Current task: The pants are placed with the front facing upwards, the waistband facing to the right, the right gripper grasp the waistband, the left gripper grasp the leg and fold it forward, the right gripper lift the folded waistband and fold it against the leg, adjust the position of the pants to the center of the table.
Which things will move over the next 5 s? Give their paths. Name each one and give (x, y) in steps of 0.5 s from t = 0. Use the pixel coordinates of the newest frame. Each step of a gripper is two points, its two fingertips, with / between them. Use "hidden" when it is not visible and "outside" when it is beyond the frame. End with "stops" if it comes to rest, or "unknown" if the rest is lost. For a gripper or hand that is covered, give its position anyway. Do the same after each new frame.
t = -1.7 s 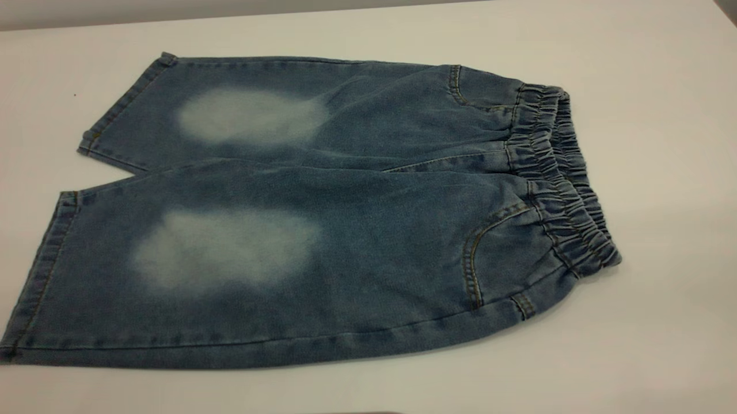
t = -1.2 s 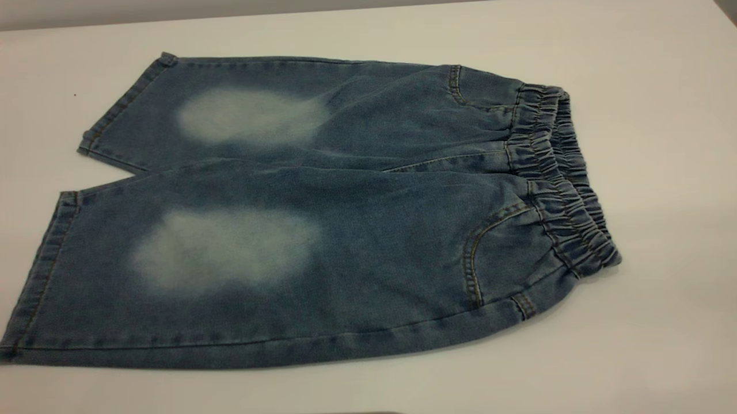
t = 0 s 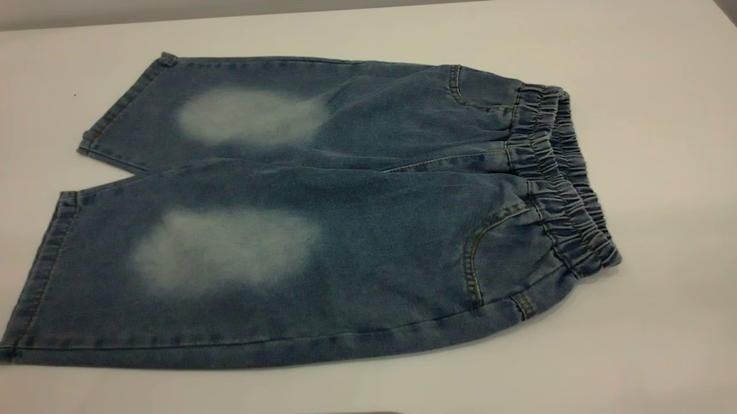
robot's left gripper: outside outside outside (6, 47)/(58, 56) (95, 76)/(139, 90) (95, 75)/(139, 89) (95, 75)/(139, 89) (95, 74)/(139, 89) (95, 71)/(140, 86) (95, 70)/(140, 85) (87, 71)/(131, 90)
robot's right gripper: outside outside outside (643, 179)/(707, 209) (568, 248)/(620, 275) (562, 253)/(612, 276) (559, 254)/(609, 277) (554, 252)/(603, 274) (550, 268)/(598, 292) (542, 245)/(587, 268) (552, 251)/(577, 263)

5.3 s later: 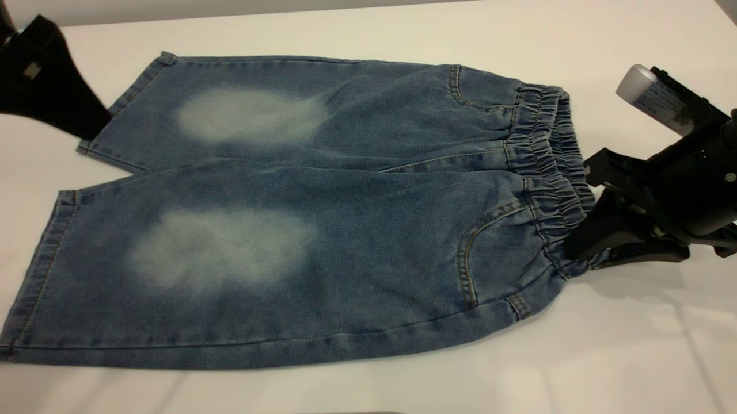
blue denim pants: (309, 213) (304, 211) (303, 210) (303, 210) (302, 210) (310, 192) (329, 199) (346, 190) (362, 171) (373, 154) (383, 155)
robot's left gripper: (76, 75)/(118, 98) (29, 194)/(59, 230) (46, 288)/(58, 334) (58, 325)/(61, 371) (50, 331)/(52, 346) (51, 308)/(53, 317) outside outside (104, 46)/(111, 53) (173, 18)/(180, 24) (190, 42)/(213, 49)
robot's right gripper: (559, 260)/(571, 266) (550, 249)/(552, 250) (545, 234)/(548, 235) (545, 234)/(548, 235) (541, 233)/(545, 234) (550, 168)/(553, 169) (582, 197)/(586, 199) (601, 154)/(605, 157) (603, 145)/(607, 149) (585, 86)/(589, 91) (572, 103)/(588, 131)

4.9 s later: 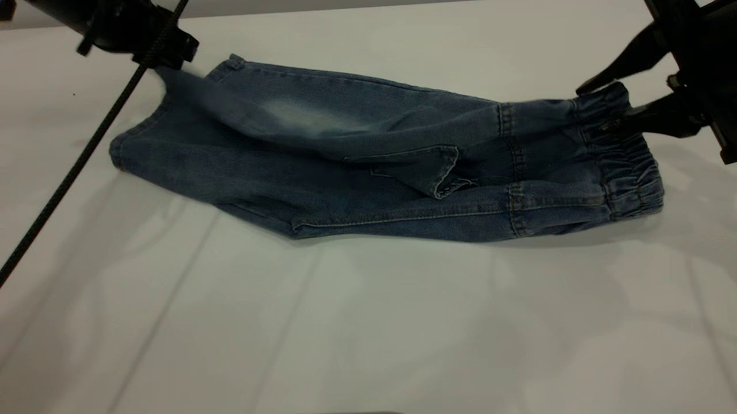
blue denim pants: (382, 156) (385, 150) (385, 153) (385, 153) (392, 147) (399, 141) (395, 140) (367, 154) (346, 166) (330, 167) (326, 167)
robot's left gripper: (191, 36)/(209, 44) (191, 55)/(218, 55) (192, 40)/(219, 39) (203, 37)/(229, 36) (337, 98)/(361, 107) (455, 180)/(480, 195) (336, 89)/(361, 101) outside outside outside outside
robot's right gripper: (573, 107)/(585, 129) (568, 78)/(588, 121) (545, 135)/(577, 183) (557, 187)/(595, 232) (573, 146)/(578, 152) outside outside (415, 9)/(421, 12) (294, 99)/(305, 100) (242, 90)/(298, 91) (438, 22)/(480, 33)

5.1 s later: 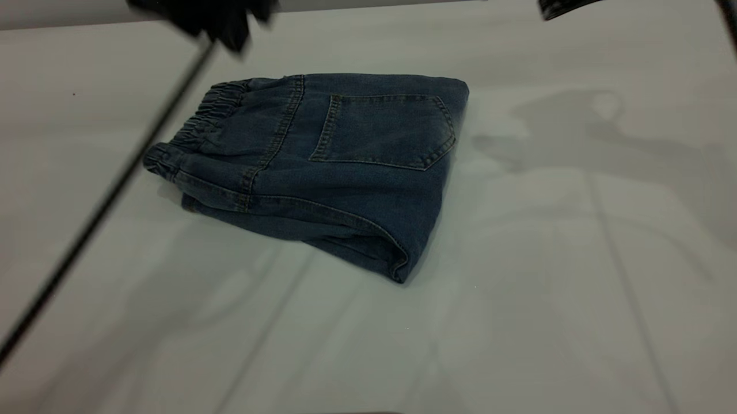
blue denim pants: (326, 167) (325, 167) (321, 167) (320, 179) (329, 190) stops
robot's left gripper: (246, 12)/(277, 23) (282, 148)/(302, 162) (260, 141)/(278, 154) (260, 184)/(282, 192) (274, 185)/(299, 190) outside outside outside outside outside outside
robot's right gripper: (473, 8)/(513, 24) outside/(524, 15) outside/(521, 19) (480, 1)/(517, 24) outside/(517, 23) outside outside outside outside outside outside

